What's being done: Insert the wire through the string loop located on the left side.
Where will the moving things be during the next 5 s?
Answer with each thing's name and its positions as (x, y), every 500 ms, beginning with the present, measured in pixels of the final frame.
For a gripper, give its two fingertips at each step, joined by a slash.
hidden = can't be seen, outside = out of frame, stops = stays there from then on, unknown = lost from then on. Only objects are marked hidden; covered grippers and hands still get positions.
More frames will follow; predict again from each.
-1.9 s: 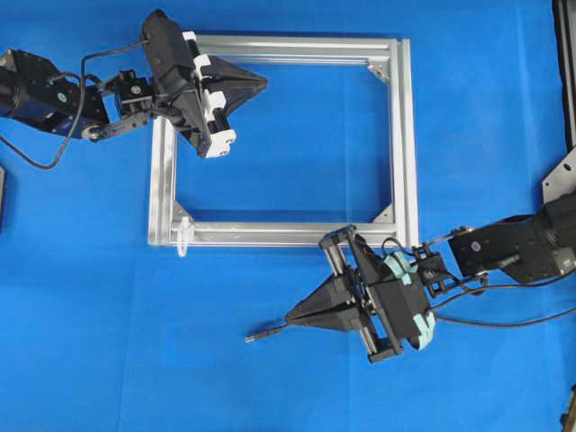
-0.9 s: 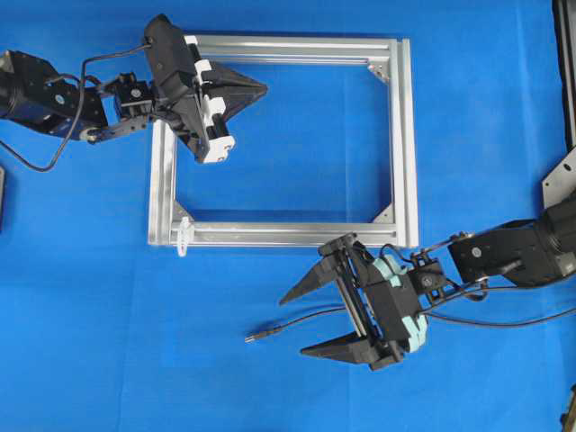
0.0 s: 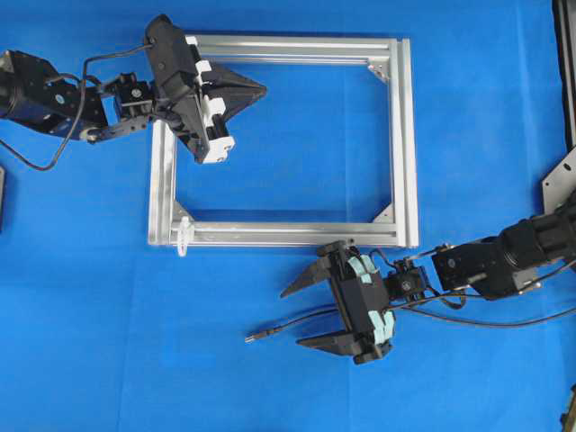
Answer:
black wire with plug: (410, 311) (409, 309) (410, 308) (411, 307) (411, 307) (411, 307) (411, 302) (410, 283) (401, 279) (392, 274) (387, 271)
robot's right gripper: (299, 349)/(286, 298) (291, 324)/(291, 323) (291, 325)/(291, 324) (299, 324)/(298, 323) (299, 324)/(298, 323) (299, 324)/(299, 323) (299, 324)/(299, 323) (293, 273)/(293, 272) (291, 237)/(291, 236) (271, 238)/(271, 237) (244, 242)/(244, 240)

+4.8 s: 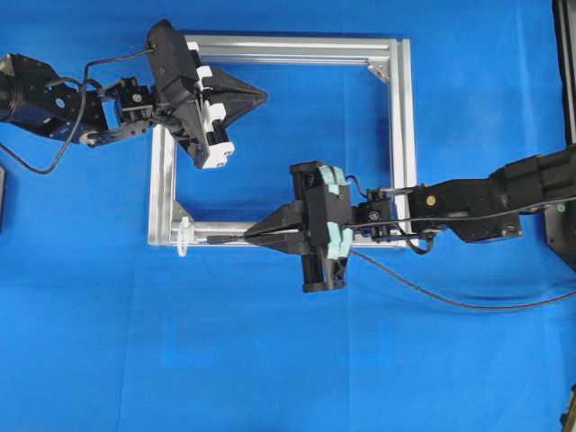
black wire with plug: (387, 271) (386, 272) (385, 273) (381, 275) (376, 278) (370, 281) (357, 279) stops
robot's left gripper: (266, 94)/(267, 98) (265, 94)/(267, 98) (265, 94)/(267, 98) (265, 94)/(267, 98) (266, 94)/(267, 98) (265, 94)/(267, 98) (265, 95)/(266, 98) (265, 95)/(266, 98) (220, 103)/(221, 107) (148, 115)/(149, 118) (143, 158)/(143, 162)
robot's right gripper: (248, 240)/(248, 239) (243, 241)/(243, 240) (243, 241)/(243, 240) (243, 242)/(243, 240) (243, 241)/(243, 240) (223, 242)/(223, 241) (188, 242)/(188, 241) stops

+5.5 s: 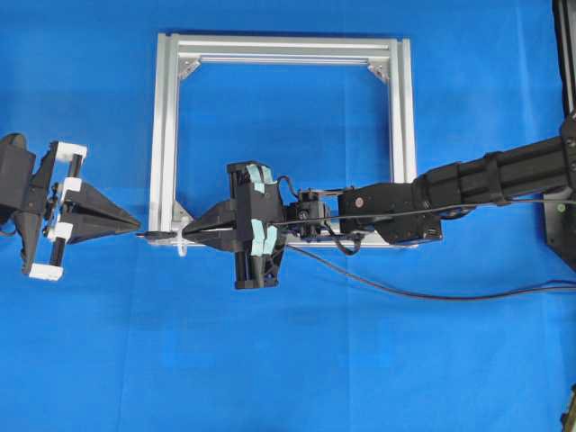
black wire with plug: (354, 277) (354, 277) (354, 277) (354, 277) (354, 277) (354, 277) (354, 277) (352, 277) (341, 280) (311, 279) (288, 272)
robot's left gripper: (135, 225)/(135, 229) (138, 208)/(130, 249) (148, 204)/(138, 264) (165, 213)/(156, 270) (165, 213)/(157, 271) (164, 232)/(161, 252) (164, 238)/(162, 245) (163, 238)/(162, 245) (140, 234)/(139, 241) (85, 222)/(82, 230) (21, 200)/(18, 209)
robot's right gripper: (185, 235)/(185, 234) (185, 235)/(185, 234) (185, 235)/(185, 234) (185, 235)/(185, 234) (185, 235)/(185, 234) (185, 235)/(185, 234) (186, 236)/(186, 235) (189, 264)/(192, 206) (203, 264)/(206, 208) stops

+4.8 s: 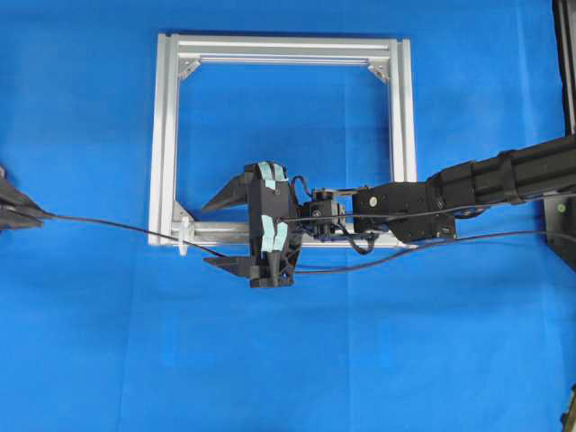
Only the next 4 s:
black wire with plug: (290, 272) (286, 272) (286, 273) (297, 281) stops
robot's left gripper: (39, 215)/(36, 224) (18, 195)/(15, 204) (22, 197)/(18, 206) (34, 169)/(9, 241) (35, 172)/(11, 239) (36, 173)/(12, 239) stops
robot's right gripper: (202, 263)/(205, 206) (201, 263)/(204, 206) (201, 263)/(204, 206) (201, 264)/(204, 206) (192, 258)/(195, 196) (191, 234)/(196, 167) (192, 229)/(197, 162) (192, 229)/(197, 161) unknown

